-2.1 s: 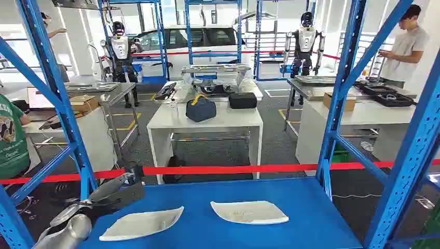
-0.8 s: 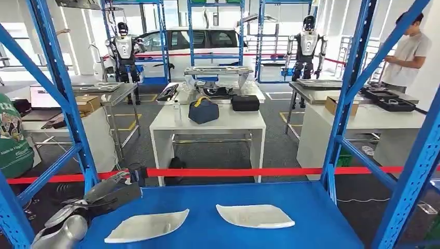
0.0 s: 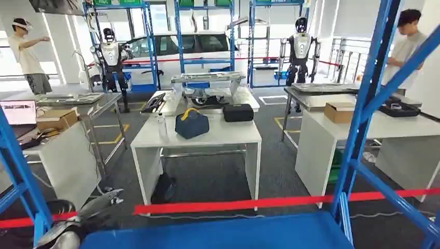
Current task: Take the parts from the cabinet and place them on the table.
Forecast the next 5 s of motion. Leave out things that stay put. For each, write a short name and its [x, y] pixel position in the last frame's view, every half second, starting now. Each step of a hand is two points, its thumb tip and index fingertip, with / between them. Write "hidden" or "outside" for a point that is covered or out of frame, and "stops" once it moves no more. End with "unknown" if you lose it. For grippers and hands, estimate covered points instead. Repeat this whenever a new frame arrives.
left robot hand: [113, 219]/[123, 191] [112, 213]/[124, 184] [120, 221]/[129, 193] [127, 229]/[133, 200] [120, 228]/[133, 200] [116, 227]/[132, 199] [116, 227]/[133, 199] [116, 227]/[133, 199] [114, 225]/[132, 198] [113, 223]/[132, 198] [113, 222]/[132, 197]

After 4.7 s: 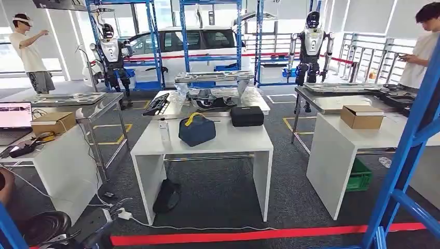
left robot hand: [113, 223]/[132, 198] [113, 221]/[131, 196] [112, 220]/[131, 195] [111, 219]/[130, 195] [110, 219]/[129, 195] [109, 220]/[128, 194] [107, 220]/[127, 193] [105, 216]/[126, 189] stops

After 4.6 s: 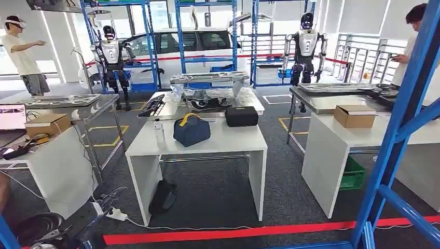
left robot hand: [105, 215]/[127, 188] [104, 213]/[126, 186] [103, 211]/[124, 185] [101, 211]/[122, 185] [98, 214]/[120, 189] [98, 218]/[119, 195] [102, 224]/[120, 202] [106, 230]/[122, 208] [107, 234]/[123, 211] [108, 240]/[125, 219] [113, 245]/[128, 224]

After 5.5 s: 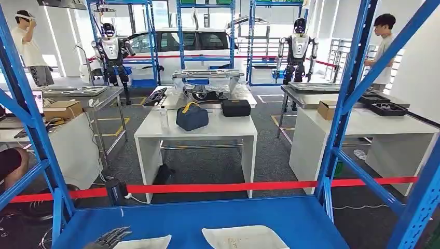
white curved plastic cover: [132, 248] [132, 248] [131, 247] [130, 247] [136, 244] [129, 215] [112, 198] [78, 195] [73, 198] [76, 201] [78, 203]
left robot hand: [116, 248]/[129, 227] [112, 248]/[122, 238] outside outside outside [119, 242]/[98, 228] [107, 239]/[87, 226] outside outside outside outside

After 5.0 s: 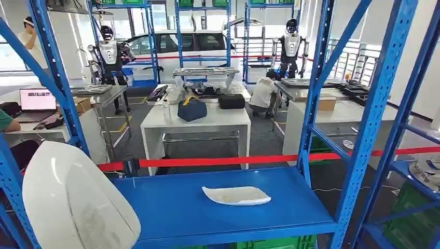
white curved plastic cover: [78, 203] [77, 206] [78, 208] [79, 210] [79, 212] [72, 215] [65, 214] [58, 208] [51, 209] [39, 214] [63, 213]

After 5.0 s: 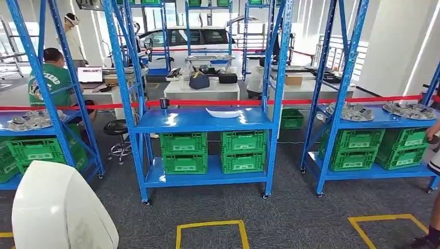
white curved plastic cover: [63, 213] [60, 212] [60, 214] [58, 216] [55, 213] [45, 206] [36, 203] [31, 202] [22, 204] [15, 221] [21, 213]

